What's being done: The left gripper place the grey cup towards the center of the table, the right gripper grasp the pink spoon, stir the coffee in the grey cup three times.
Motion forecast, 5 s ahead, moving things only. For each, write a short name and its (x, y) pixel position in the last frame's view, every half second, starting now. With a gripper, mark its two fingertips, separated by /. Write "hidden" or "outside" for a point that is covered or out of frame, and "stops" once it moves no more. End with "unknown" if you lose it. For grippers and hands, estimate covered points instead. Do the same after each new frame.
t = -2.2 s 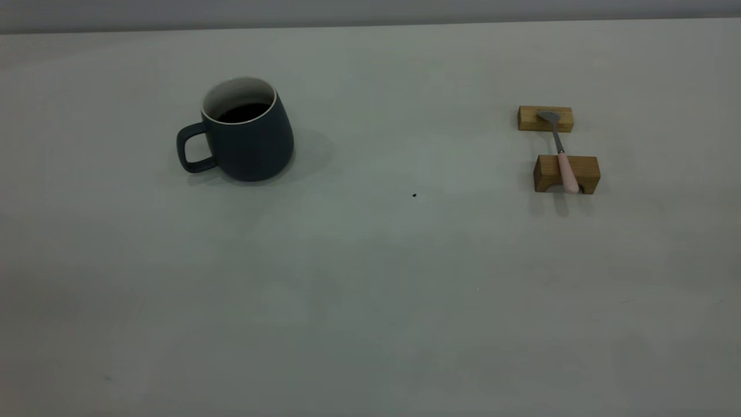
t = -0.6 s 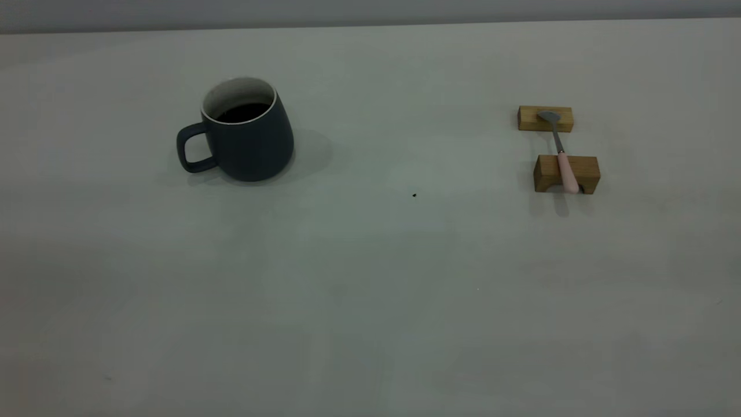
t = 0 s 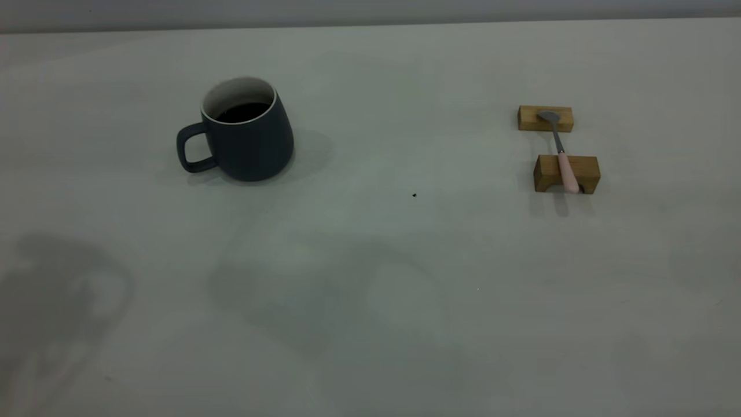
grey cup: (242, 130) (242, 130) (242, 130) (247, 130) (317, 135) (370, 140) (376, 140) stops
robot's left gripper: outside (34, 14)/(73, 43) (131, 51)/(136, 88) (196, 84)/(188, 120) (273, 89)/(266, 127) (331, 88)/(327, 127) outside/(189, 0) outside outside outside outside

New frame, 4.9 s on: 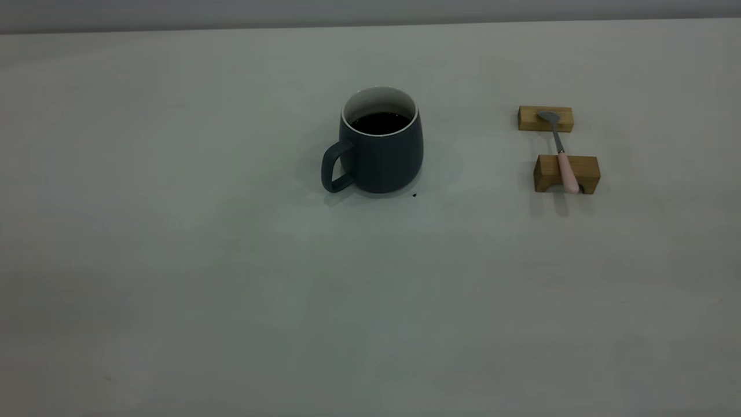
pink-handled spoon: (560, 152) (560, 152) (560, 152) (560, 152) (560, 152) (560, 152) (560, 152) (560, 152) (522, 112) (473, 63) (432, 30)
robot's right gripper: outside outside outside (672, 52)/(724, 57) (540, 131)/(588, 135) (546, 174)/(592, 171) (551, 190)/(596, 187) (545, 195)/(590, 193) (568, 196)/(580, 195) (569, 129)/(582, 129) (388, 3)/(396, 19)

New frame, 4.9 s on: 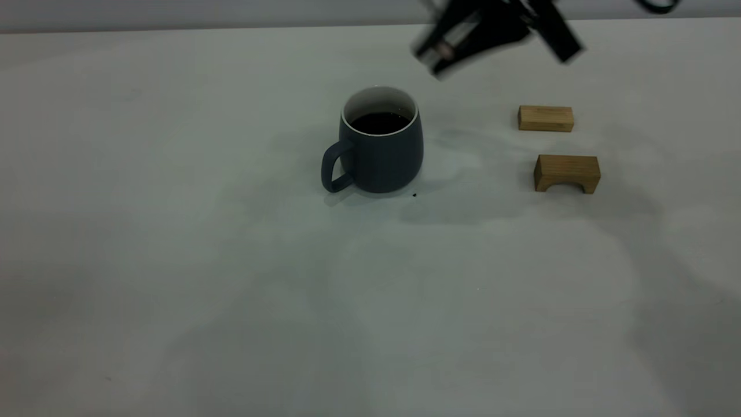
pink-handled spoon: (437, 25) (419, 45) (402, 64) (393, 95) (377, 100) (391, 94) (388, 112) (365, 84) (394, 100) (380, 110) (365, 90)
robot's right gripper: (421, 47)/(431, 59) outside outside (368, 36)/(366, 42) (341, 40)/(340, 47) (379, 37)/(378, 45) (369, 62)/(370, 71) (336, 19)/(334, 28) (375, 55)/(376, 64) (344, 61)/(345, 70) (337, 33)/(335, 41)

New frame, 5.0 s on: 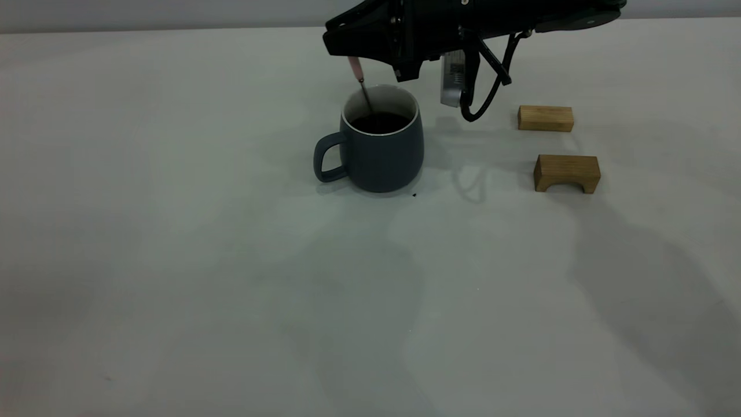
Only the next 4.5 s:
pink-handled spoon: (364, 89) (379, 105) (390, 123) (374, 117) (365, 116) (367, 122) (369, 128) stops
robot's right gripper: (336, 33)/(334, 41) (344, 64)/(345, 73) (350, 89)/(353, 98) (356, 100)/(364, 121) (456, 99)/(510, 117) outside outside stops

